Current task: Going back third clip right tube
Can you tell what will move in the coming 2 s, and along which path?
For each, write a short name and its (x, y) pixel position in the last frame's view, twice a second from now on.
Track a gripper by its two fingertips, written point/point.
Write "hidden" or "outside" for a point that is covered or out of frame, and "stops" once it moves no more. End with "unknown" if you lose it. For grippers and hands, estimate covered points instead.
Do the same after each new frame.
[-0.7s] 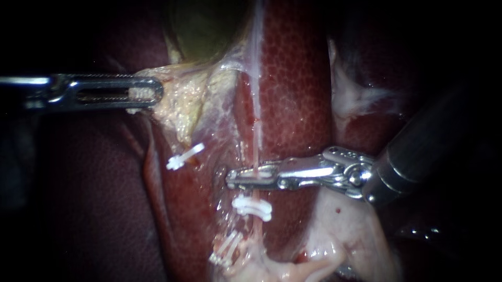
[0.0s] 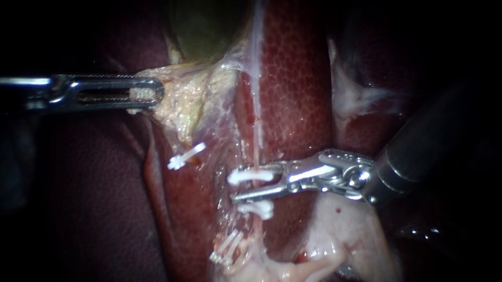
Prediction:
white surgical clip: (187, 156) (187, 157) (191, 159) (212, 160) (230, 160)
green gallbladder with pale neck: (200, 61) (200, 62) (202, 63) (209, 63) (215, 63)
left gripper: (162, 88)/(162, 96) (163, 89)/(163, 97) (166, 92)/(166, 99) (191, 99)/(191, 107) (213, 105)/(213, 113)
right gripper: (230, 174)/(234, 199) (266, 152)/(263, 191) (297, 136)/(298, 181) (309, 131)/(311, 179) (310, 133)/(312, 181)

